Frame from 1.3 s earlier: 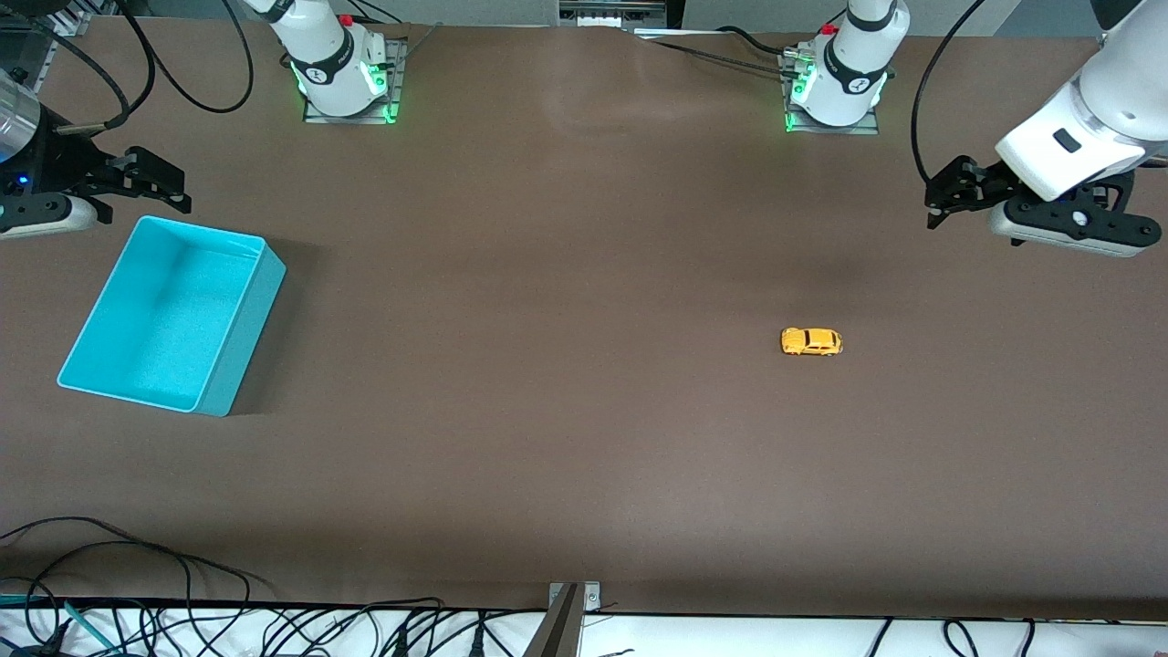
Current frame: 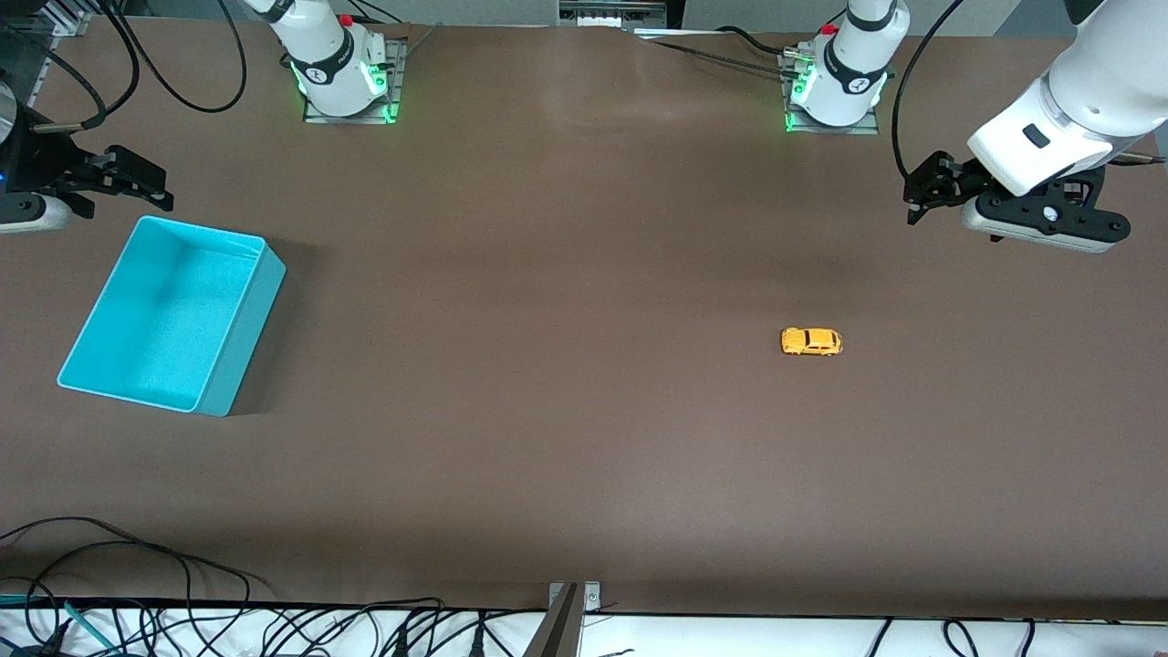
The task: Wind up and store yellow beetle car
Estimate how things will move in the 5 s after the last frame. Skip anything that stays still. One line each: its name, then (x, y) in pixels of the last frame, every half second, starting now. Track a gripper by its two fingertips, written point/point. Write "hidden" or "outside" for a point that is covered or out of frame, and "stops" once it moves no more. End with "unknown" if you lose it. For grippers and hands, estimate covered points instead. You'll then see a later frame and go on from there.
robot's left gripper: (914, 217)/(990, 233) (915, 216)/(991, 231) (917, 214)/(993, 229) (918, 210)/(994, 225) (920, 211)/(997, 225) (923, 211)/(999, 225) (927, 212)/(1004, 225) (934, 213)/(1011, 225) (930, 209)/(1006, 229) (920, 215)/(980, 258) (890, 266)/(922, 321)

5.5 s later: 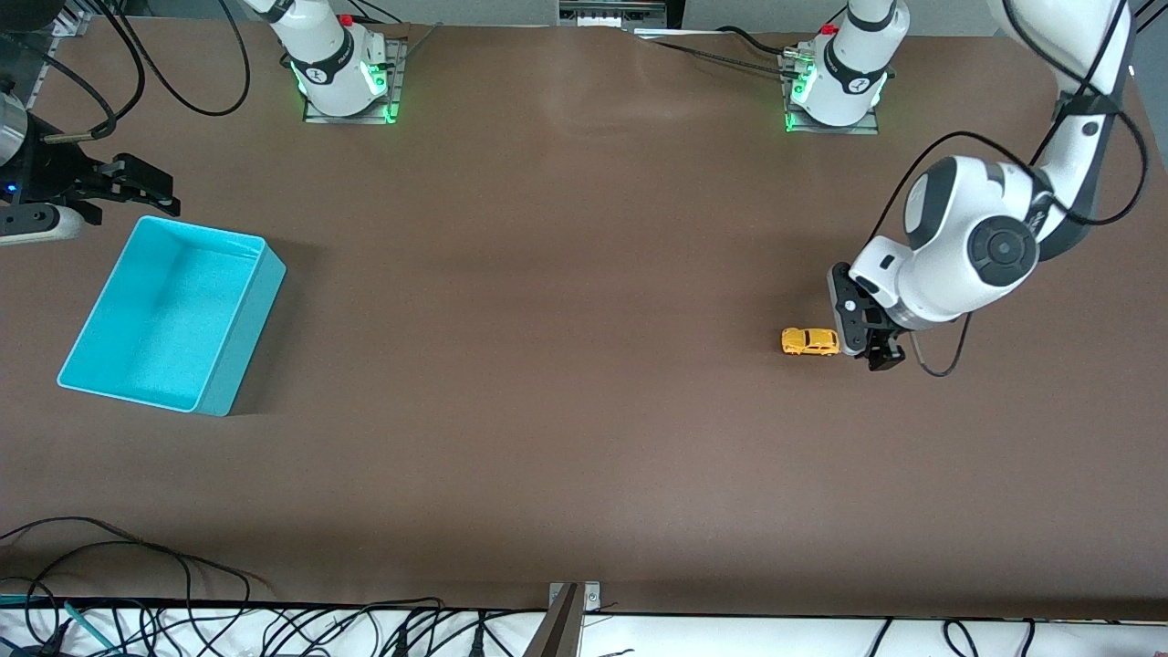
yellow beetle toy car: (810, 341) (810, 341) (810, 341) (810, 340) (821, 340) (835, 341) (888, 343) (925, 342) (937, 340) stops
robot's left gripper: (853, 302)/(864, 354) (826, 318)/(829, 365) (816, 315)/(818, 359) (815, 327)/(816, 352) (815, 329)/(816, 351) (838, 332)/(839, 354) (901, 334)/(902, 356) (932, 332)/(934, 354) (943, 331)/(945, 352) stops

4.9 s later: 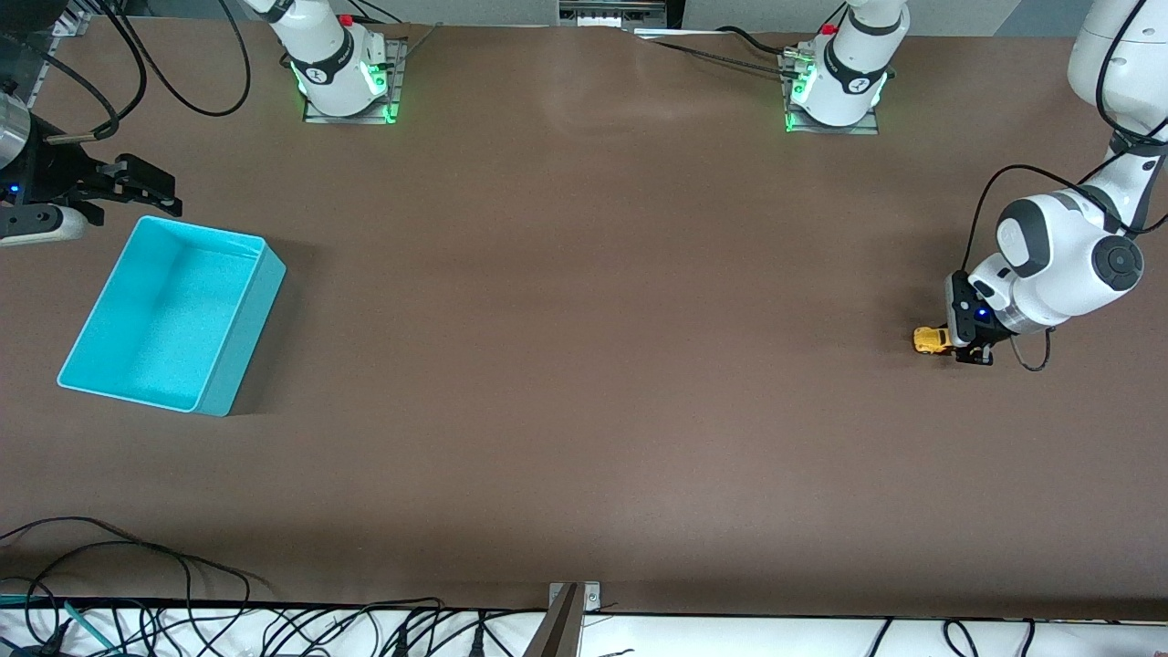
yellow beetle toy car: (944, 339) (950, 341) (952, 341) (946, 341) (864, 337) (677, 327) (471, 316) (344, 309) (303, 307) stops
robot's left gripper: (948, 331)/(950, 353) (958, 333)/(961, 354) (962, 333)/(964, 354) (969, 330)/(973, 360) (995, 315)/(1001, 362) (1002, 306)/(1012, 357) (994, 295)/(1008, 348) (987, 280)/(1006, 336) (948, 266)/(978, 319) (931, 241)/(988, 285) (973, 241)/(1053, 266)
robot's right gripper: (105, 217)/(175, 209) (105, 217)/(175, 209) (106, 218)/(176, 210) (107, 219)/(177, 211) (107, 219)/(177, 211) (107, 219)/(177, 211) (107, 219)/(177, 211) (107, 219)/(177, 211) (112, 220)/(182, 212) (119, 222)/(189, 213) (148, 253)/(214, 236)

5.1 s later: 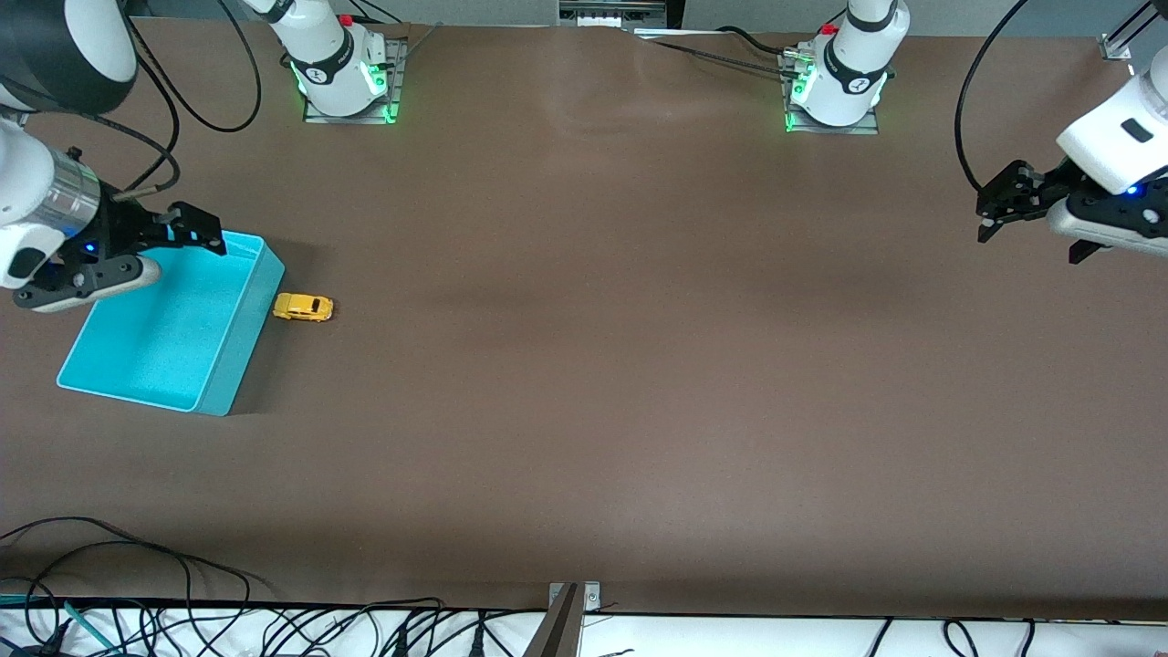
yellow beetle toy car: (303, 307) (303, 307) (303, 307) (303, 307) (303, 307) (303, 307) (303, 307) (300, 300) (297, 286) (256, 277) (206, 261)
robot's left gripper: (984, 236)/(1067, 255) (967, 216)/(1046, 233) (977, 208)/(1057, 224) (1016, 196)/(1092, 209) (1023, 191)/(1100, 204) stops
robot's right gripper: (154, 267)/(218, 248) (207, 297)/(261, 270) (248, 314)/(284, 275) (283, 325)/(307, 281) (279, 316)/(296, 273) (288, 322)/(305, 280) (297, 320)/(306, 293) (293, 312)/(300, 292) (298, 297)/(303, 275) (249, 290)/(250, 267) (202, 274)/(198, 253)

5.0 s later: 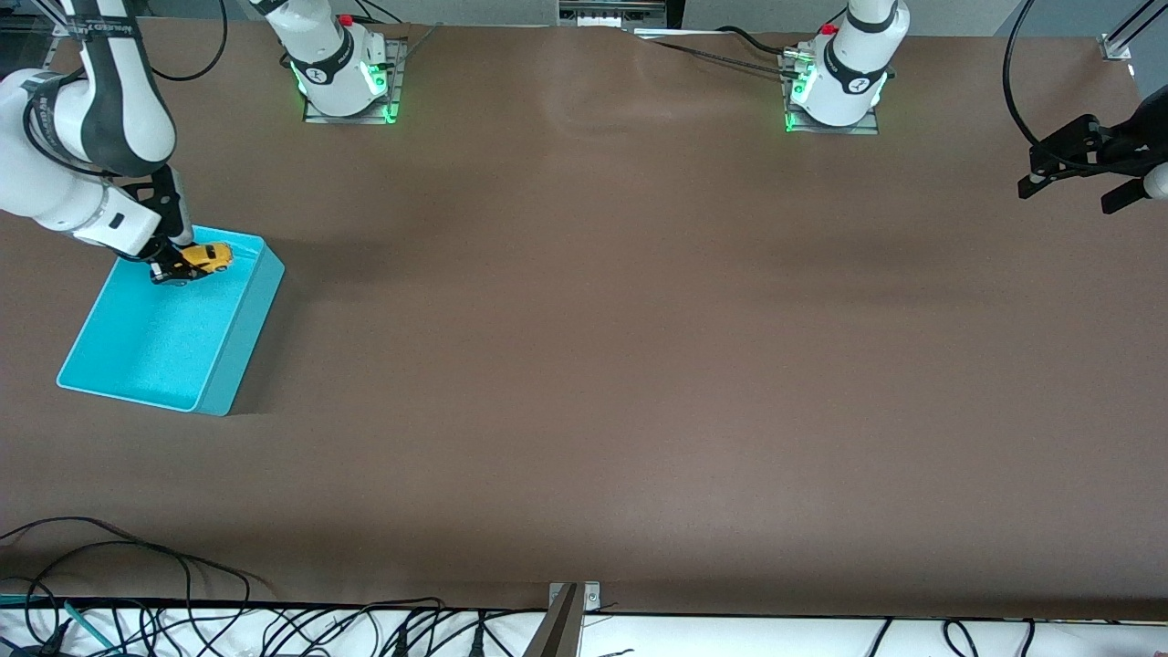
yellow beetle toy car: (201, 259) (176, 260) (182, 268) (188, 276) stops
robot's right gripper: (199, 273)/(195, 252) (178, 273)/(170, 254) (188, 287)/(180, 270) (189, 283)/(182, 265) (186, 288)/(172, 252) (169, 291)/(160, 250) (167, 316)/(174, 266) (166, 299)/(202, 249) (168, 279)/(224, 246) (175, 261)/(240, 245) (145, 253)/(214, 239)

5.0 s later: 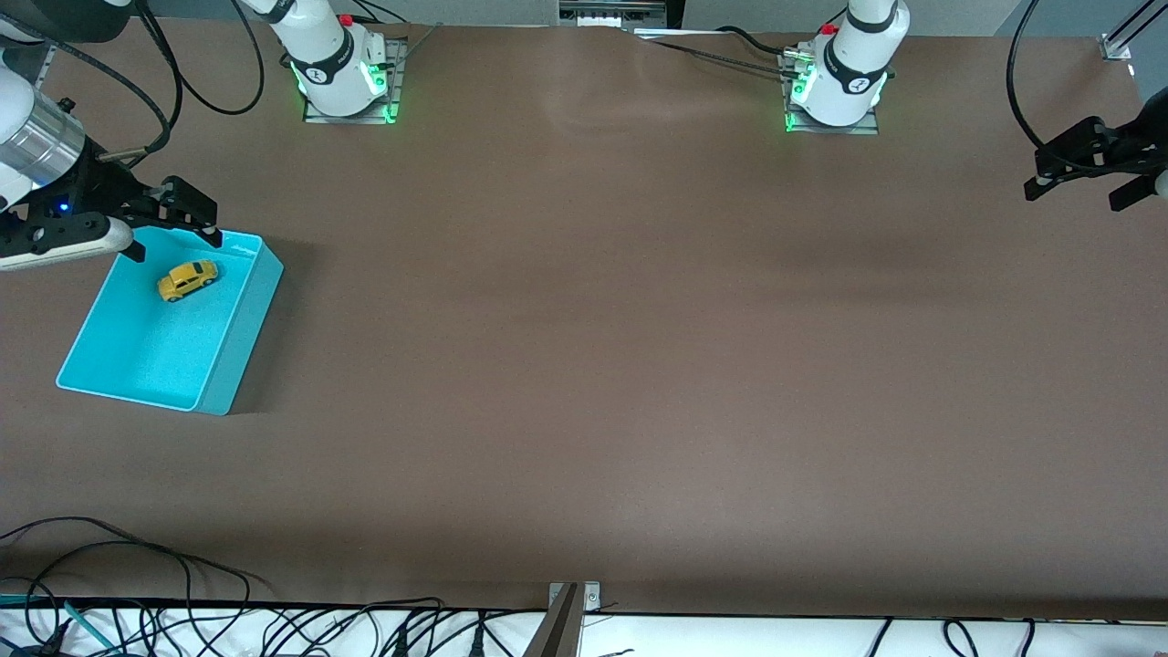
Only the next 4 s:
robot's right gripper: (144, 254)/(214, 240) (126, 240)/(198, 229) (142, 230)/(212, 218) stops

